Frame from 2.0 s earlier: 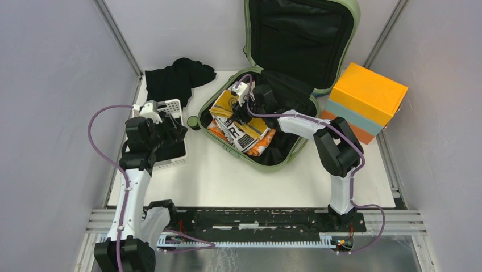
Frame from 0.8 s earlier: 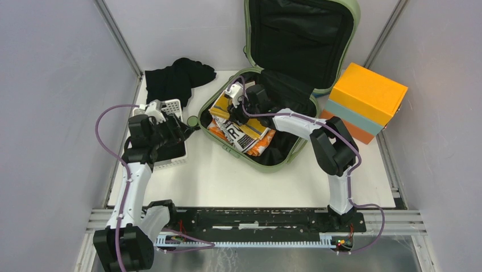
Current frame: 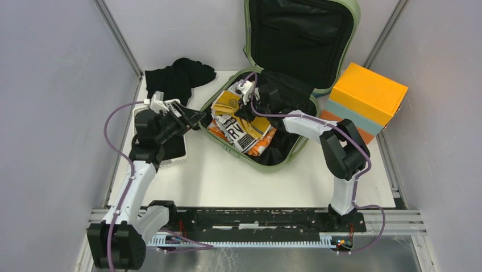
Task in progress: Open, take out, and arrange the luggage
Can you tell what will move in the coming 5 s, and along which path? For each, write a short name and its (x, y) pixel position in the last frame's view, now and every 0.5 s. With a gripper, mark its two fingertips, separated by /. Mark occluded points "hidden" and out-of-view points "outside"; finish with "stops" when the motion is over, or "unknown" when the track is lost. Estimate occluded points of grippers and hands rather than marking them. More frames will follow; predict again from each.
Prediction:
yellow HELLO towel: (240, 113) (240, 113) (240, 113) (240, 113) (240, 113) (240, 113) (238, 113) (236, 113) (235, 118) (229, 123) (215, 125)
robot's left gripper: (198, 119)/(205, 113) (215, 121)/(224, 110) (221, 118)/(229, 104) (225, 116)/(231, 101) (228, 116)/(232, 103) (225, 114)/(229, 104) (223, 110)/(225, 105) (223, 107)/(223, 107) (217, 105)/(217, 105) (208, 112)/(208, 112) (190, 120)/(190, 120)
robot's right gripper: (236, 113)/(236, 113) (236, 112)/(236, 112) (236, 113)/(236, 113) (235, 113)/(235, 113) (235, 113)/(235, 113) (236, 113)/(236, 113) (235, 114)/(235, 114) (235, 130)/(242, 118) (246, 142)/(253, 128) stops

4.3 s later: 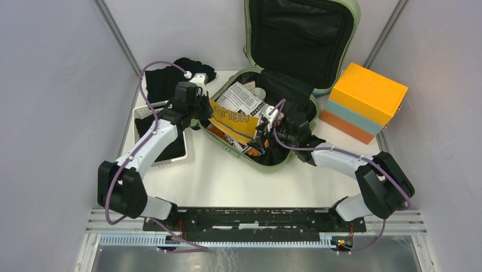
yellow HELLO towel: (233, 122) (220, 125) (206, 127) (192, 129) (183, 137) (179, 135) (178, 133) (168, 129) (167, 129) (165, 125) (163, 123)
robot's left gripper: (212, 110)/(212, 110) (196, 118)/(196, 118) (179, 119)/(179, 119) (165, 114)/(165, 114) (160, 120)/(160, 120) (154, 116)/(154, 116) (151, 121)/(151, 121) (142, 109)/(150, 111) (153, 111)/(161, 108) (174, 144)/(181, 140) (186, 153)/(195, 148)
robot's right gripper: (248, 143)/(255, 129) (248, 144)/(256, 130) (248, 145)/(256, 130) (248, 146)/(256, 131) (246, 149)/(253, 134) (227, 154)/(232, 138) (224, 153)/(228, 136) (226, 155)/(230, 138) (230, 160)/(235, 143) stops

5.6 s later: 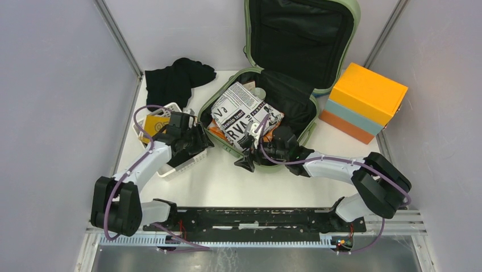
robot's left gripper: (205, 149)/(213, 145) (188, 135)/(197, 133) (189, 138)/(199, 137) (190, 134)/(198, 134) (192, 133)/(196, 133) (193, 136)/(193, 136) (190, 140)/(190, 140) (183, 138)/(193, 139) (158, 128)/(177, 125) (144, 133)/(166, 129) (140, 135)/(162, 130)
robot's right gripper: (235, 163)/(240, 146) (235, 162)/(241, 145) (236, 163)/(241, 146) (236, 162)/(241, 146) (236, 162)/(242, 145) (236, 162)/(242, 145) (236, 162)/(241, 145) (223, 155)/(229, 139) (192, 137)/(203, 124) (185, 137)/(199, 133) (185, 132)/(199, 131)

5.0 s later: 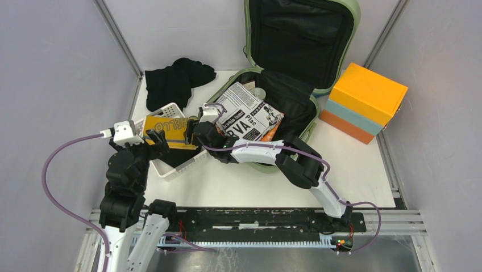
robot's left gripper: (140, 135)/(162, 130) (139, 136)/(161, 130) (139, 136)/(161, 130) (139, 136)/(161, 130) (139, 136)/(161, 130) (152, 134)/(172, 125) (157, 135)/(169, 117) (173, 139)/(183, 121) (178, 135)/(186, 118) (183, 133)/(188, 121) (186, 129)/(186, 128)
robot's right gripper: (185, 132)/(199, 131) (184, 128)/(198, 129) (186, 122)/(196, 123) (192, 120)/(194, 120) (188, 124)/(189, 124) (192, 128)/(193, 128) (194, 131)/(195, 130) (194, 131)/(194, 131) (192, 133)/(192, 133) (190, 135)/(191, 134) (188, 136)/(190, 134)

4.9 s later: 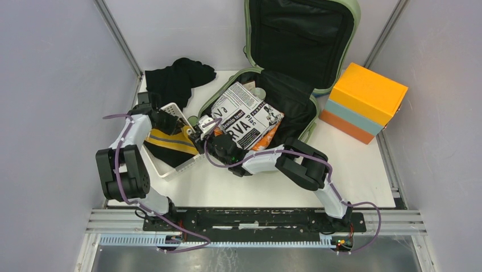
yellow HELLO towel: (172, 140) (170, 140) (168, 139) (169, 138) (170, 138) (170, 137) (171, 138) (168, 139) (159, 141) (154, 142) (153, 143)
robot's left gripper: (186, 129)/(186, 128) (174, 133)/(175, 133) (171, 136)/(172, 135) (172, 135)/(172, 135) (166, 138)/(174, 129) (159, 133)/(167, 123) (162, 124)/(164, 121) (153, 118)/(153, 118) (131, 122)/(131, 122) stops
robot's right gripper: (189, 136)/(190, 135) (190, 152)/(201, 136) (173, 147)/(183, 127) (174, 149)/(180, 135) (179, 140)/(179, 140) (181, 140)/(181, 140) (181, 141)/(181, 141) (181, 142)/(181, 142) (163, 149)/(163, 149) (166, 149)/(166, 149) (159, 152)/(159, 152)

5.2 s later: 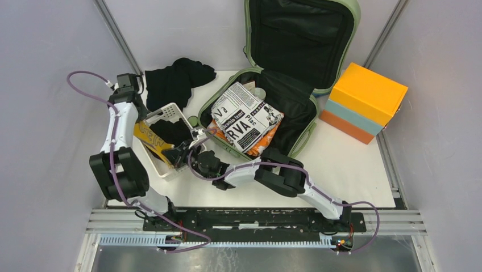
yellow HELLO towel: (154, 143) (164, 139) (174, 136) stops
robot's left gripper: (139, 120)/(139, 120) (154, 118)/(154, 118) (160, 115)/(165, 113) (152, 99)/(168, 93) (167, 116)/(185, 112) (184, 126)/(198, 121) (188, 124)/(200, 118) (187, 123)/(200, 118) (187, 122)/(199, 117) (193, 122)/(204, 117) (206, 124)/(217, 120)
robot's right gripper: (162, 151)/(163, 150) (167, 147)/(175, 144) (185, 141)/(200, 133) (203, 152)/(215, 132) (238, 144)/(250, 124) (269, 122)/(287, 116) (272, 112)/(285, 116) (270, 116)/(284, 121) (270, 116)/(279, 119) (273, 115)/(274, 115) (282, 102)/(283, 102)

